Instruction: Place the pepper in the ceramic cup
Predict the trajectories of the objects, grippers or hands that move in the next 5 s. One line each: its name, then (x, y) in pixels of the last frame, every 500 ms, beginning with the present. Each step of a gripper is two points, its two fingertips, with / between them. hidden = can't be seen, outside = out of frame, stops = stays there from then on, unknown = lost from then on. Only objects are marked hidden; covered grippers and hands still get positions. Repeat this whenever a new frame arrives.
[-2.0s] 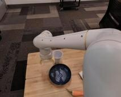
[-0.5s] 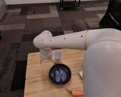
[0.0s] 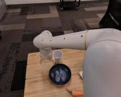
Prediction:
robot's right gripper: (43, 63)/(55, 62) (43, 63)/(55, 62) (43, 63)/(55, 62) (43, 63)/(55, 62) (43, 63)/(55, 62) (43, 63)/(55, 62) (43, 63)/(55, 62) (43, 63)/(55, 62) (43, 63)/(55, 62) (47, 64)/(58, 62) (52, 69)/(62, 63)

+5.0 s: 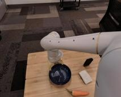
robot's right gripper: (52, 69)/(62, 63) (54, 72)/(60, 61) (56, 76)/(58, 64) (56, 76)/(58, 64) (56, 76)/(58, 64) (56, 76)/(58, 64) (56, 76)/(58, 64) (56, 76)/(58, 64) (56, 76)/(58, 64) (62, 80)/(62, 67) (71, 85)/(70, 72)

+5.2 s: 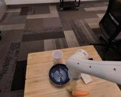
robot's right gripper: (73, 87)/(72, 73) (74, 88)/(72, 74) (74, 88)/(72, 74) (73, 91)/(73, 77) (74, 95)/(74, 81) (74, 96)/(74, 82) outside/(75, 84) (75, 92)/(75, 89) (75, 91)/(75, 89) (76, 96)/(75, 82) outside/(75, 80)

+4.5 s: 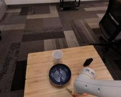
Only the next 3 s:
orange carrot-shaped toy vegetable: (79, 93) (79, 93) (79, 93) (79, 93) (79, 91) (79, 85) (79, 81)
robot's right gripper: (76, 96)/(75, 82) outside/(75, 80) outside/(74, 82) (75, 96)/(74, 85) (74, 90)/(74, 89) (73, 84)/(73, 83) (73, 79)/(73, 78)

